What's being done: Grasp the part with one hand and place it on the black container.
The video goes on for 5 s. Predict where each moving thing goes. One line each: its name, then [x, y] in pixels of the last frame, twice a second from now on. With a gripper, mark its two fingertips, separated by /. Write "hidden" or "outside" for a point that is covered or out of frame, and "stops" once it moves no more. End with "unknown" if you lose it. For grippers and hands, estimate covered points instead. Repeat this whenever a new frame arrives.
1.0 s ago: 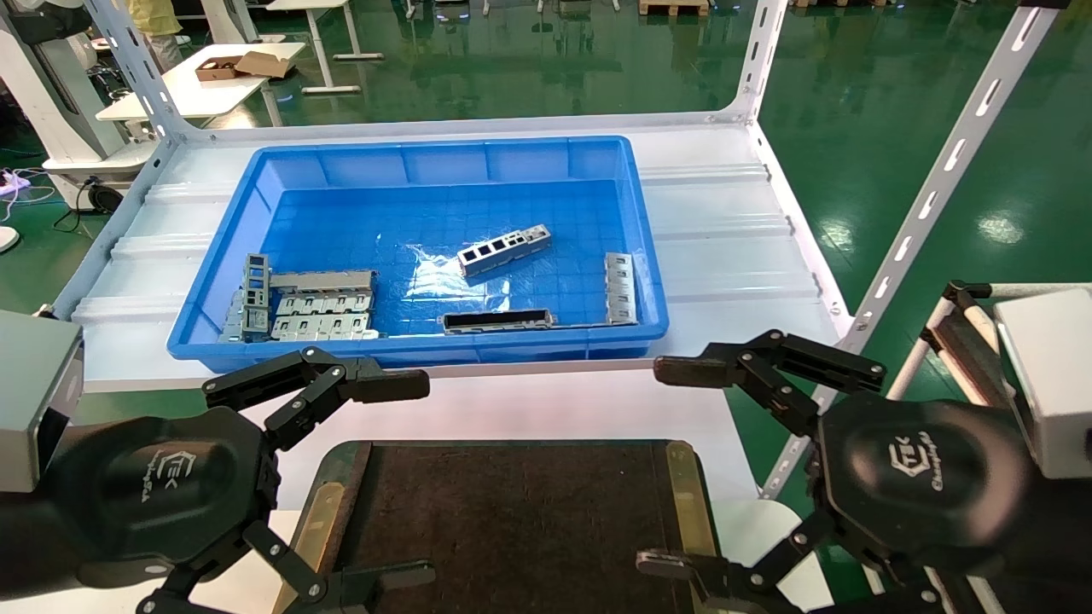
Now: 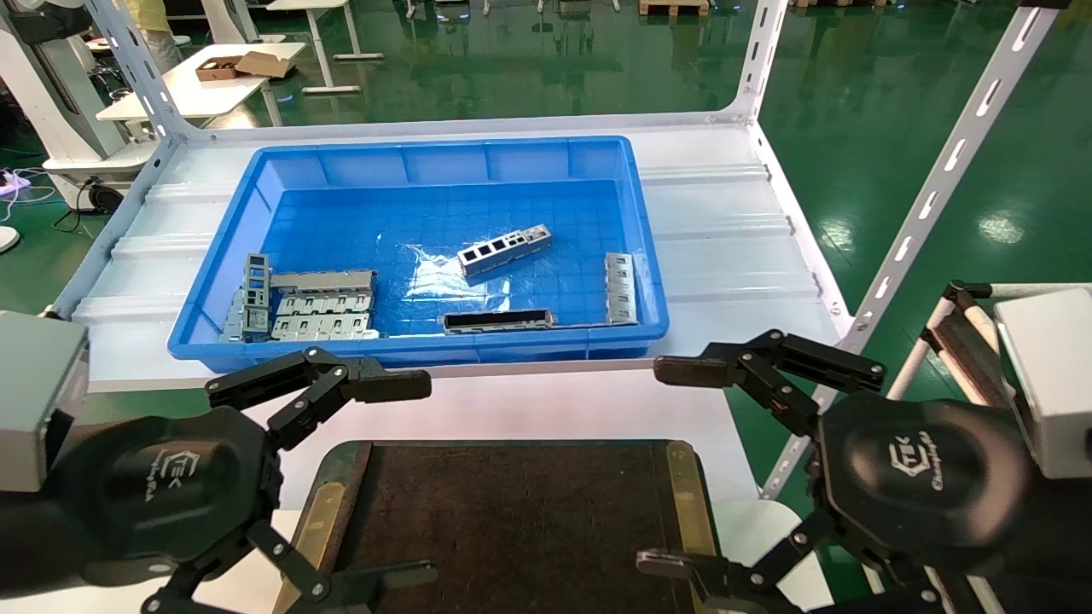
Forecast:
perforated metal bracket: [505, 251] [505, 251] [505, 251] [505, 251] [505, 251] [502, 244] [500, 238] [509, 242] [537, 264] [565, 285] [567, 539]
robot's left gripper: [411, 549]/[409, 400] [452, 416]/[431, 313] [485, 283]/[449, 219] [488, 256]/[447, 209] [474, 263]/[431, 223] [481, 273]/[441, 240] [478, 267]/[453, 248] [477, 247]/[466, 239] [512, 221]/[503, 212] [506, 298]/[500, 287] [485, 502]/[481, 486]
robot's right gripper: [655, 564]/[655, 368] [655, 563]/[655, 368] [655, 563]/[655, 368] [655, 563]/[655, 368] [655, 563]/[655, 369] [644, 546]/[646, 378] [624, 503]/[627, 408] [618, 467]/[619, 438] [617, 457]/[618, 447] stops

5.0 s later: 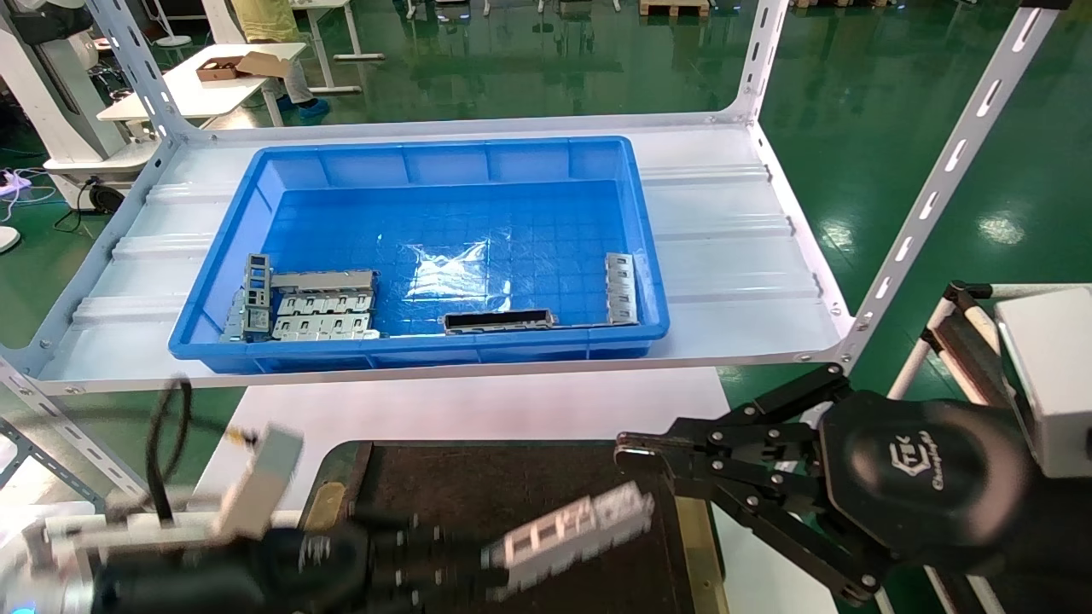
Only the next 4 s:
perforated metal bracket: [567, 539] [537, 565] [499, 520] [522, 508] [524, 512] stops
robot's left gripper: [485, 502]/[481, 486] [494, 595]/[486, 585] [484, 564]/[473, 562] [510, 543]/[499, 545] [514, 542]/[503, 544] [519, 537]/[504, 540] [532, 516]/[502, 514] [529, 549]/[486, 523] [470, 595]/[437, 532]
robot's right gripper: [617, 457]/[618, 447] [617, 457]/[618, 447] [617, 457]/[618, 447] [617, 457]/[618, 447] [617, 457]/[618, 447] [617, 461]/[618, 443] [621, 490]/[623, 418] [638, 537]/[641, 384] [653, 561]/[653, 370]

